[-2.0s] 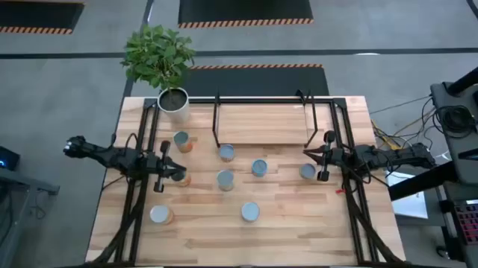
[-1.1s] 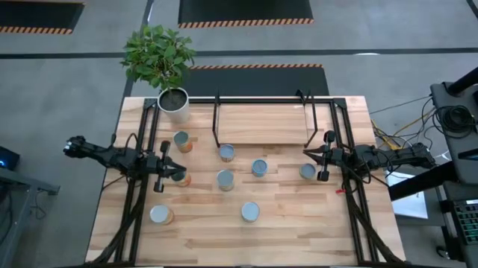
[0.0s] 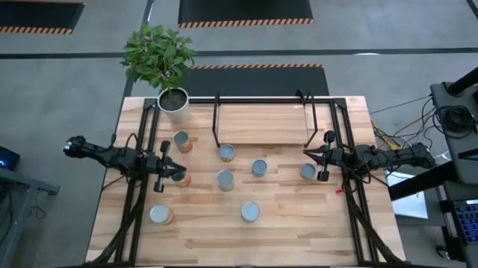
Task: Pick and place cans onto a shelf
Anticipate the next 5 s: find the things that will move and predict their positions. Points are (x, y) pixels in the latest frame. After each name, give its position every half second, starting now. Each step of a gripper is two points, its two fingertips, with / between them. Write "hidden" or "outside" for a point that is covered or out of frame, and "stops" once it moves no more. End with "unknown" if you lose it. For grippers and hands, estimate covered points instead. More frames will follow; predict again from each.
robot's left gripper: (187, 170)/(187, 170) (187, 170)/(187, 170) (179, 161)/(179, 161) (169, 152)/(169, 152) (166, 150)/(166, 150) (160, 147)/(160, 147) (157, 141)/(157, 141) (151, 121)/(151, 121) (145, 118)/(145, 118) stops
robot's right gripper: (301, 154)/(301, 154) (301, 154)/(301, 154) (301, 155)/(301, 155) (302, 152)/(302, 152) (296, 149)/(296, 149) (276, 147)/(276, 147) (271, 152)/(271, 152) (260, 159)/(261, 155) (261, 173)/(262, 157) (260, 175)/(260, 160) (257, 169)/(257, 155)

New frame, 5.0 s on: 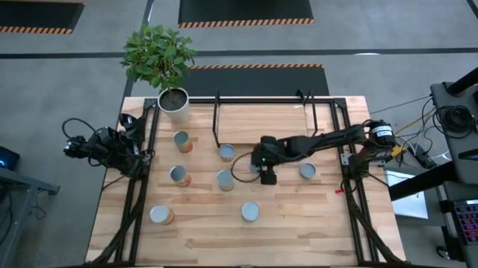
small can with pink label: (258, 165) (241, 124) (234, 118) (235, 117) (234, 117) (232, 117) stops
robot's right gripper: (257, 169)/(257, 155) (240, 127)/(243, 115) (233, 119)/(237, 107) (233, 118)/(237, 105) (248, 116)/(251, 106) (244, 112)/(244, 112) (240, 112)/(240, 112) (237, 110)/(237, 110) (240, 131)/(240, 131) (256, 166)/(256, 166) (246, 175)/(246, 167)

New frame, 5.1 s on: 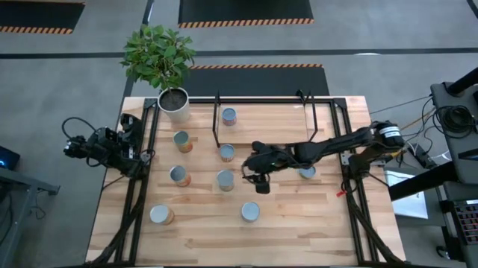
silver-topped can with green label: (225, 180) (225, 180) (225, 180) (225, 180) (226, 179) (252, 136) (268, 113) (271, 109) stops
robot's right gripper: (242, 177)/(242, 166) (233, 185)/(230, 167) (229, 186)/(226, 169) (226, 188)/(223, 172) (225, 185)/(224, 170) (249, 135)/(258, 123) (264, 110)/(274, 101) (267, 109)/(276, 99) (266, 110)/(276, 100) (269, 102)/(280, 92) (267, 149)/(269, 134)

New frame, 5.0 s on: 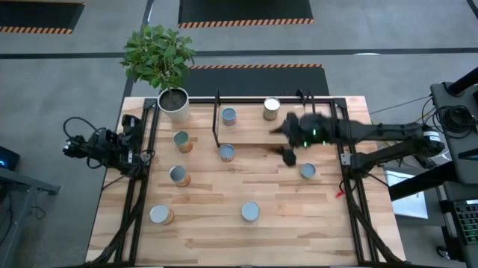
robot's left gripper: (143, 127)/(143, 127) (164, 144)/(164, 144) (221, 178)/(221, 178) (227, 213)/(227, 213) (236, 208)/(236, 208) (240, 203)/(240, 203) (242, 205)/(242, 205) (243, 198)/(243, 198) (243, 205)/(243, 205) stops
robot's right gripper: (267, 149)/(269, 134) (272, 186)/(272, 170) (279, 204)/(277, 191) (274, 216)/(274, 213) (266, 224)/(266, 224) (258, 221)/(258, 221) (263, 208)/(263, 208) (258, 219)/(258, 219) (261, 206)/(261, 206) (264, 208)/(264, 208) (266, 214)/(267, 203)

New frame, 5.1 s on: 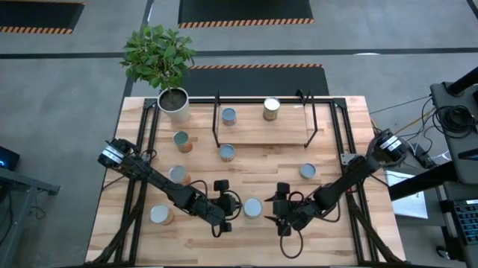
silver-topped can with green label: (252, 208) (252, 208) (255, 205) (263, 181) (271, 145) (273, 133) stops
robot's left gripper: (242, 205)/(242, 205) (243, 205)/(243, 205) (242, 207)/(242, 207) (237, 204)/(237, 204) (223, 189)/(223, 189) (221, 185)/(221, 185) stops
robot's right gripper: (264, 216)/(264, 202) (254, 218)/(254, 200) (255, 216)/(254, 202) (266, 186)/(266, 171) (274, 147)/(278, 134) (271, 136)/(277, 125) (268, 138)/(273, 127) (269, 137)/(276, 123) (272, 135)/(278, 121) (275, 135)/(280, 122) (276, 146)/(277, 143)

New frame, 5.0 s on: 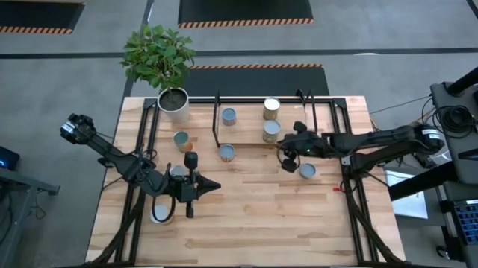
silver-topped can with green label: (271, 132) (271, 132) (271, 130) (272, 126) (271, 124) stops
robot's left gripper: (221, 185)/(221, 185) (221, 185)/(221, 185) (221, 185)/(221, 185) (221, 185)/(221, 185) (221, 185)/(221, 185) (221, 185)/(221, 185) (221, 185)/(221, 185) (221, 185)/(221, 185) (205, 149)/(205, 149) (192, 143)/(192, 143) (182, 139)/(182, 139)
robot's right gripper: (276, 146)/(277, 143) (270, 143)/(270, 143) (271, 138)/(271, 138) (273, 133)/(273, 133) (274, 129)/(274, 129) (274, 127)/(274, 127) (273, 127)/(273, 127) (270, 145)/(270, 145) (270, 158)/(270, 158) (280, 149)/(280, 149) (282, 150)/(282, 150)

